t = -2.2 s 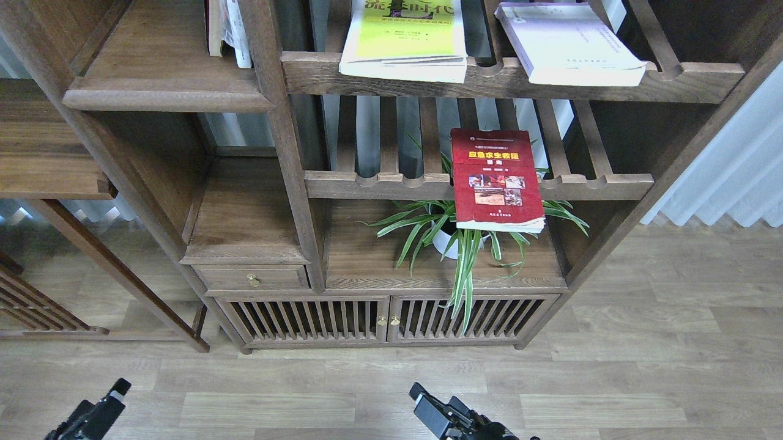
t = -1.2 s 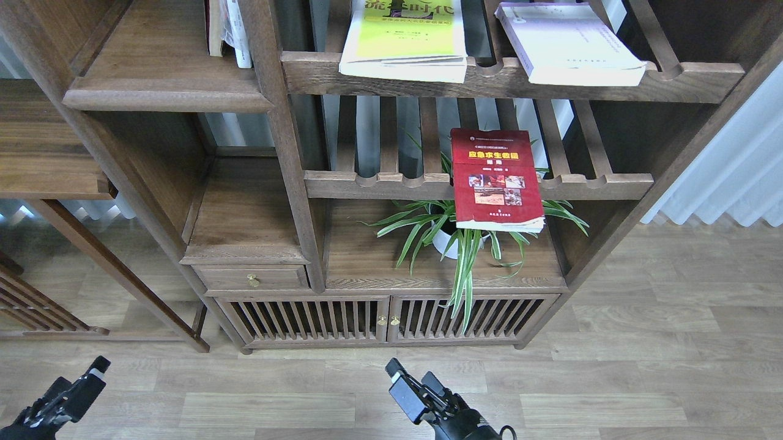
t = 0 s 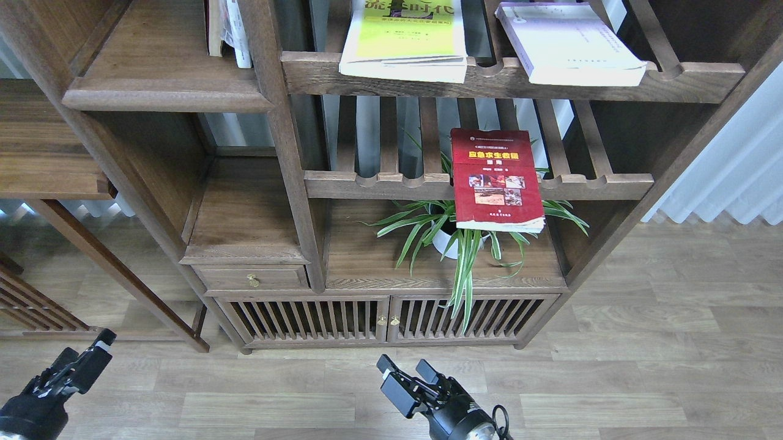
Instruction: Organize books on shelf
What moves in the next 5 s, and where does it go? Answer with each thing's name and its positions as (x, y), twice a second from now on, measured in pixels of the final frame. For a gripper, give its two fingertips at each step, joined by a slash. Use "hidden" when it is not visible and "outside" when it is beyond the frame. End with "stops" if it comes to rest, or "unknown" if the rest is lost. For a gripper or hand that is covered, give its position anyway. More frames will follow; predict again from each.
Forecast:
robot's left gripper: (73, 324)/(116, 357) (74, 322)/(117, 356) (64, 323)/(107, 357) (67, 327)/(104, 365) (86, 365)/(130, 397) (104, 344)/(149, 374) (103, 342)/(153, 365) (103, 350)/(153, 372) (97, 356)/(148, 378) (97, 364)/(148, 384) (72, 364)/(128, 381)
robot's right gripper: (418, 335)/(393, 379) (414, 306)/(389, 349) (388, 297)/(355, 341) (409, 313)/(370, 352) (437, 284)/(386, 313) (446, 286)/(395, 310) (453, 284)/(401, 307) (455, 285)/(404, 308) (457, 287)/(406, 310) (456, 287)/(405, 310) (479, 255)/(431, 269)

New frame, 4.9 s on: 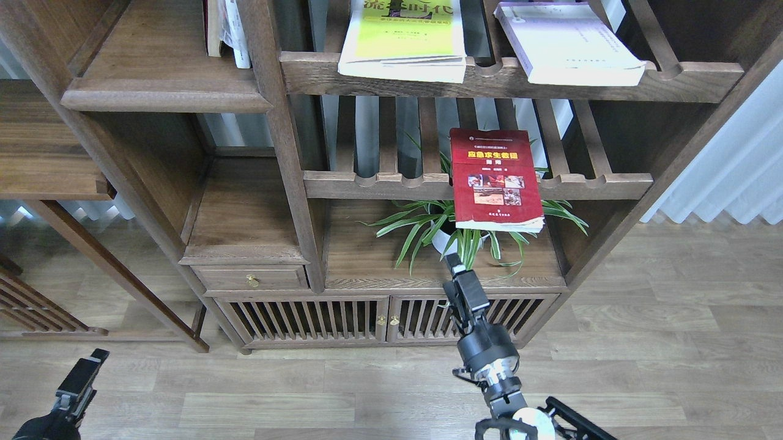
red book: (497, 180) (497, 180) (497, 180) (497, 180) (471, 200) (444, 222) (430, 336) (408, 365) (384, 384) (354, 369) (354, 374)
robot's left gripper: (77, 361)/(131, 378) (72, 366)/(128, 381) (70, 364)/(126, 378) (68, 365)/(124, 379) (64, 366)/(121, 379) (63, 368)/(120, 382) (82, 391)/(136, 407) (102, 394)/(149, 419) (172, 373)/(201, 413) (200, 384)/(223, 436) (206, 337)/(234, 382)
robot's right gripper: (474, 260)/(425, 276) (498, 235)/(449, 242) (510, 216)/(463, 217) (512, 212)/(486, 211) (491, 205)/(489, 205) (444, 274)/(443, 275) (446, 360)/(445, 360) (419, 405)/(417, 405) (396, 394)/(394, 396) (370, 384)/(369, 385) (372, 393)/(370, 394)

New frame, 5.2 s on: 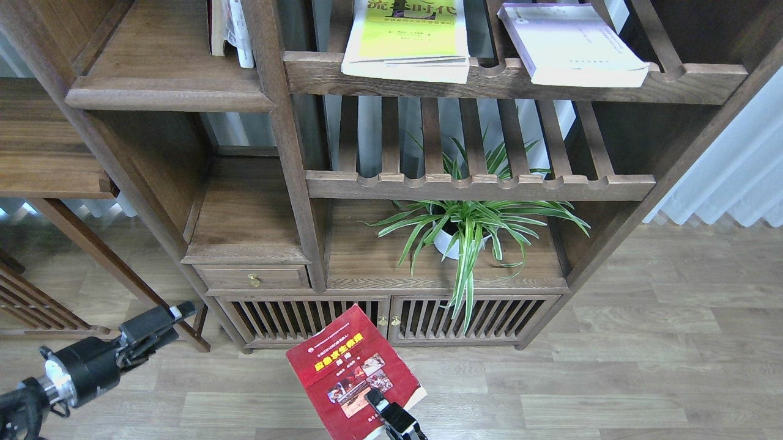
red book: (355, 376) (360, 375) (356, 345) (355, 320) (357, 313) (349, 308) (347, 291) (348, 283) (334, 291) (321, 296) (317, 298)
robot's left gripper: (180, 307)/(208, 350) (166, 284)/(191, 334) (185, 227)/(228, 267) (186, 235)/(234, 256) (200, 298)/(240, 330) (237, 247)/(274, 285) (238, 236)/(272, 279) (241, 249)/(274, 291) (260, 266)/(290, 311) (275, 276)/(302, 323) (298, 276)/(320, 317)
robot's right gripper: (372, 392)/(370, 394) (373, 395)/(372, 396) (377, 362)/(376, 363) (363, 335)/(360, 337) (369, 336)/(368, 337) (358, 333)/(357, 334) (369, 304)/(367, 305) (365, 302)/(363, 303) (351, 313)/(349, 314) (339, 316)/(337, 318) (336, 320)/(334, 321)

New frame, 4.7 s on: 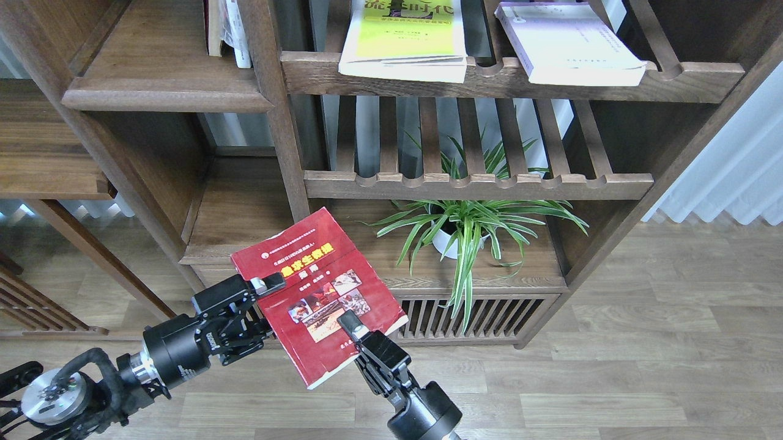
red book: (318, 297) (317, 299) (323, 311) (264, 303) (200, 302) (90, 316) (49, 197) (3, 119) (27, 48) (120, 19) (77, 2)
robot's left gripper: (285, 280)/(310, 325) (309, 289)/(317, 303) (312, 309)/(312, 311) (287, 308)/(288, 309) (188, 304)/(190, 307) (95, 323)/(96, 326) (21, 188)/(23, 190) outside outside outside outside
robot's right gripper: (339, 316)/(337, 317) (335, 321)/(333, 323) (335, 324)/(331, 327) (385, 305)/(333, 342) (418, 297)/(367, 326) stops

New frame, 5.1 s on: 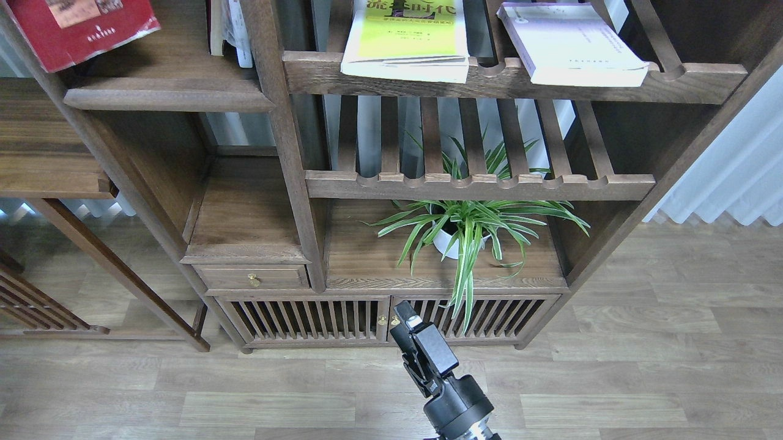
red book: (71, 0) (124, 0) (154, 0) (135, 0) (154, 0) (175, 1) (186, 3) (193, 9) (194, 11) stops

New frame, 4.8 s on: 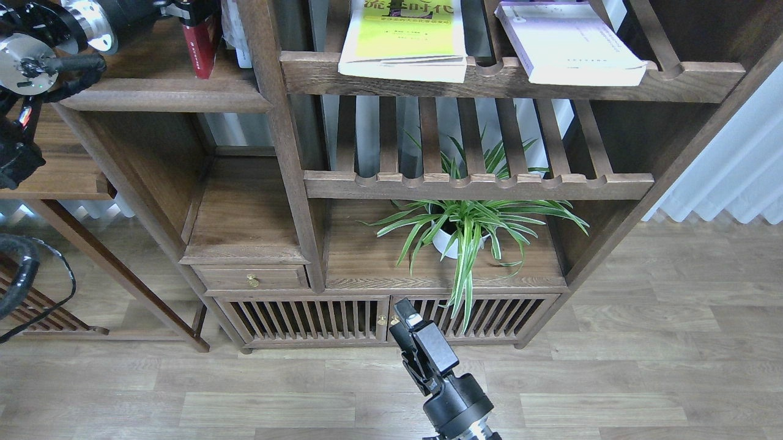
robot's left gripper: outside outside outside outside outside outside outside outside outside outside/(156, 23) (111, 82)/(171, 134)
robot's right gripper: (419, 298)/(368, 327) (419, 297)/(368, 327) (419, 298)/(368, 327) (419, 298)/(368, 327) (419, 298)/(368, 327) (419, 298)/(368, 327) (419, 298)/(368, 327) (419, 298)/(368, 327) (438, 270)/(386, 296) (462, 250)/(407, 270) (469, 244)/(414, 262)

